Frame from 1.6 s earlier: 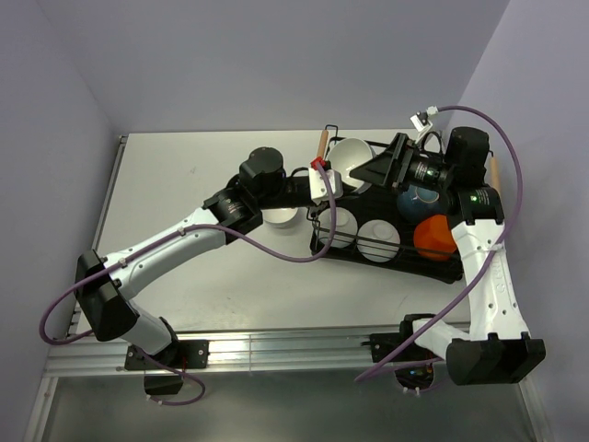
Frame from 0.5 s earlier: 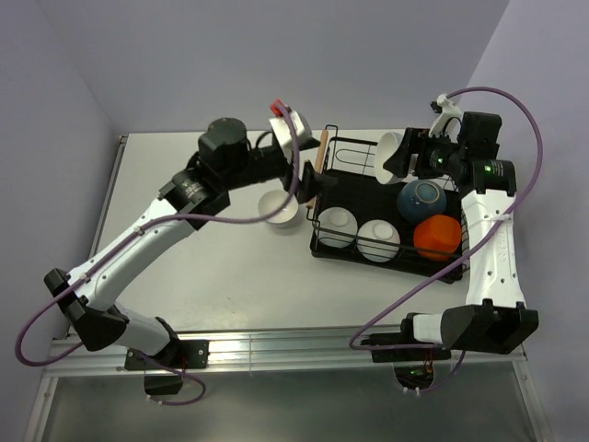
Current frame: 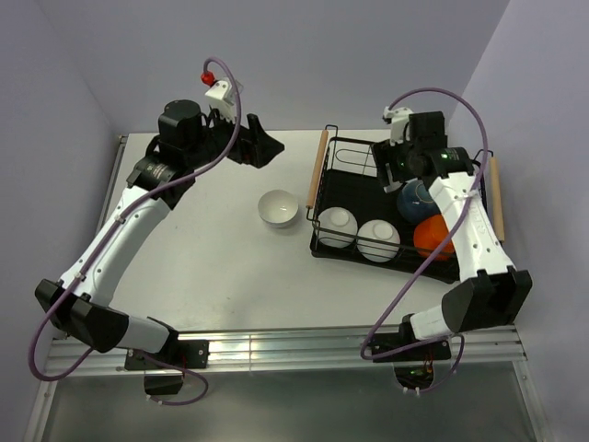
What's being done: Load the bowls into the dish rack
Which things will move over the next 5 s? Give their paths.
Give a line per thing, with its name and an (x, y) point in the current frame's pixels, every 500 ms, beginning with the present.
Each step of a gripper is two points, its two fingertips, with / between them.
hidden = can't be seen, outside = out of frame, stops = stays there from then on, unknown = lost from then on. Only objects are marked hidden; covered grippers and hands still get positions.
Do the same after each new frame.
white bowl: (394, 171) (388, 176) (380, 178) (371, 178) (359, 178) (354, 181) (351, 183) (347, 186) (343, 188) stops
robot's left gripper: (258, 136)/(283, 146) (246, 137)/(272, 146) (245, 138)/(271, 147) (242, 139)/(268, 148) (239, 140)/(265, 148) (236, 140)/(263, 148) (236, 141)/(262, 149) (234, 141)/(261, 148) (233, 141)/(260, 148) (231, 149)/(256, 153) (241, 179)/(263, 180)
robot's right gripper: (380, 176)/(405, 167) (379, 187)/(400, 171) (371, 187)/(390, 170) (362, 187)/(380, 170) (352, 185)/(371, 169) (345, 191)/(368, 172) (340, 193)/(363, 175) (339, 193)/(362, 176) (332, 184)/(356, 169) (362, 174)/(377, 170) (363, 189)/(376, 185)

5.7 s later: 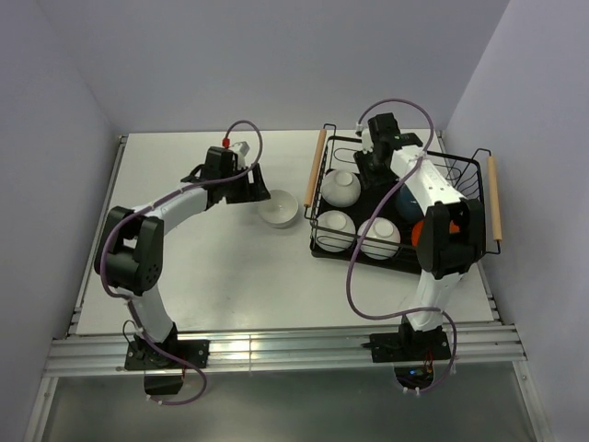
white bowl: (278, 208) (278, 208) (278, 208) (277, 205) (263, 164) (266, 136) (292, 139) (307, 147) (313, 151) stops
orange bowl: (435, 237) (434, 236) (421, 231) stops
blue bowl: (420, 202) (426, 200) hidden (433, 196) (433, 196) (433, 196) (433, 196) (433, 196) (433, 196) (433, 196) hidden
robot's left gripper: (250, 199)/(270, 197) (253, 207)/(270, 204) (262, 208)/(270, 206) (265, 207)/(266, 207) (248, 166)/(249, 166) (251, 130)/(252, 130) (284, 137)/(284, 137) (302, 147)/(302, 147) (307, 151)/(308, 151) (309, 153)/(309, 153) (305, 148)/(305, 148)
robot's right gripper: (367, 189)/(381, 184) (396, 201)/(409, 195) (399, 196)/(414, 189) (389, 186)/(413, 175) (389, 144)/(423, 138) (364, 128)/(389, 125) (333, 138)/(350, 139) (319, 149)/(333, 152) (316, 147)/(329, 153) (316, 144)/(332, 152) (317, 147)/(334, 155)

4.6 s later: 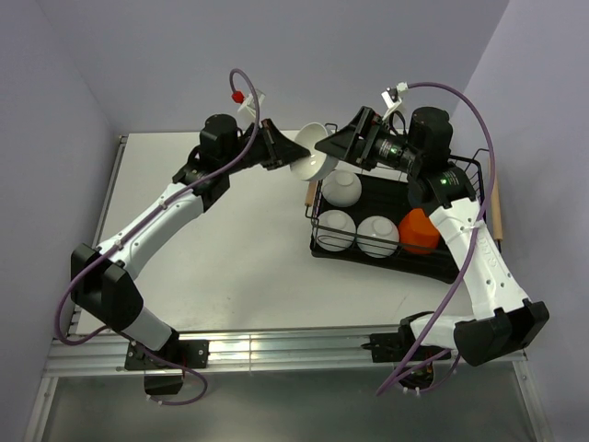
white bowl: (314, 152) (311, 149) (311, 148) (312, 150) (316, 152) (338, 155) (385, 169) (383, 181) (380, 198) stops
robot's left gripper: (308, 151)/(309, 151) (304, 147)/(305, 147) (306, 147)/(306, 146) (305, 147)/(306, 147) (298, 142)/(311, 140) (285, 137)/(305, 133) (260, 134)/(282, 135) (245, 149)/(267, 152) (243, 151)/(265, 158) (240, 156)/(263, 163) (221, 164)/(248, 168)
robot's right gripper: (316, 144)/(333, 152) (315, 150)/(332, 159) (314, 152)/(329, 161) (315, 153)/(330, 160) (316, 159)/(331, 162) (342, 152)/(359, 153) (388, 157)/(402, 154) (409, 155)/(409, 155) (405, 179)/(418, 173) (392, 194)/(402, 188) (378, 185)/(402, 175)

